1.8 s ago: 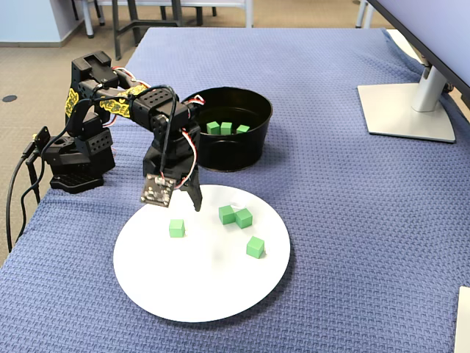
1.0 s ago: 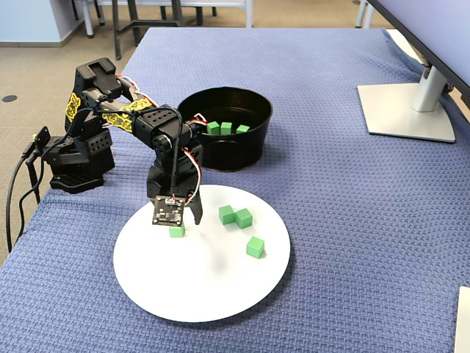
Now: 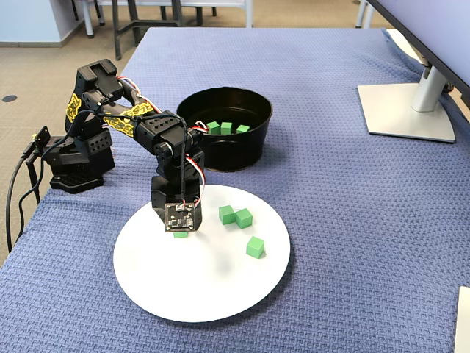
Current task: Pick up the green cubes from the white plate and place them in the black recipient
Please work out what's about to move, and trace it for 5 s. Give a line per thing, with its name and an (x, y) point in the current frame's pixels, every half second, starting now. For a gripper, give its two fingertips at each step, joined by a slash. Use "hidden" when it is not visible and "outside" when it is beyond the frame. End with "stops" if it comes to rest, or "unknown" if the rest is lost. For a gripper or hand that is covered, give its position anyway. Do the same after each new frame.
green cube: (181, 229) (178, 214) (199, 171) (227, 122) (231, 120) (228, 130) (228, 132) hidden (228, 132) stops
green cube: (227, 215) (227, 215) (227, 215) (227, 215) (227, 215) (227, 215) (227, 215) (227, 215) (227, 215) (223, 217) (210, 191)
gripper: (175, 232)/(188, 231) (173, 226)/(176, 226) (196, 142)/(199, 141) (227, 101)/(229, 100) (223, 132)/(238, 124) (199, 194)/(217, 189) (205, 213)/(224, 209) (214, 215)/(230, 210) (213, 218)/(228, 213) (213, 221)/(217, 220) (209, 205)/(212, 204)

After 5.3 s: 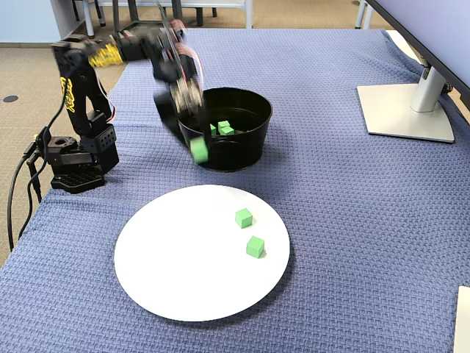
green cube: (199, 150) (214, 117) (217, 132) (217, 138) hidden hidden hidden hidden hidden hidden hidden
gripper: (194, 157)/(197, 156) (211, 104)/(213, 103) (214, 123)/(235, 108) (225, 161)/(243, 151) (229, 187)/(262, 173) (230, 203)/(260, 193) (230, 213)/(258, 205) (227, 222)/(247, 216) (229, 229)/(248, 221) (233, 229)/(247, 223) (232, 229)/(239, 226)

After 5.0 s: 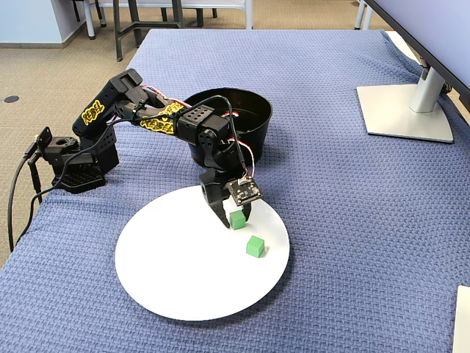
green cube: (237, 220) (224, 185) (224, 163) (232, 149) (241, 136) (244, 130) stops
gripper: (232, 229)/(239, 226) (230, 216)/(232, 215) (204, 126)/(206, 125) (216, 93)/(222, 87) (223, 125)/(245, 107) (229, 189)/(252, 171) (242, 225)/(261, 208) (245, 243)/(262, 226) (247, 259)/(262, 243) (252, 263)/(262, 253) (252, 262)/(254, 260)

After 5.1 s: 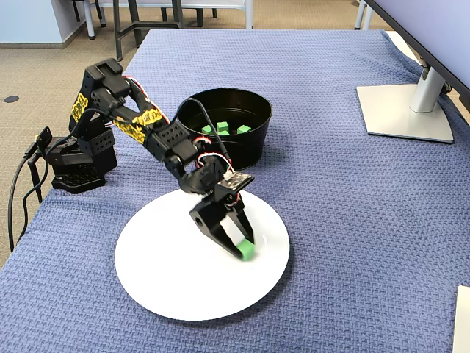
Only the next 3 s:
green cube: (246, 250) (212, 167) (212, 105) hidden hidden hidden hidden
gripper: (248, 260)/(250, 258) (212, 181)/(214, 180) (208, 87)/(210, 85) (215, 91)/(234, 75) (186, 122)/(187, 122) (162, 148)/(162, 148) (157, 162)/(157, 162)

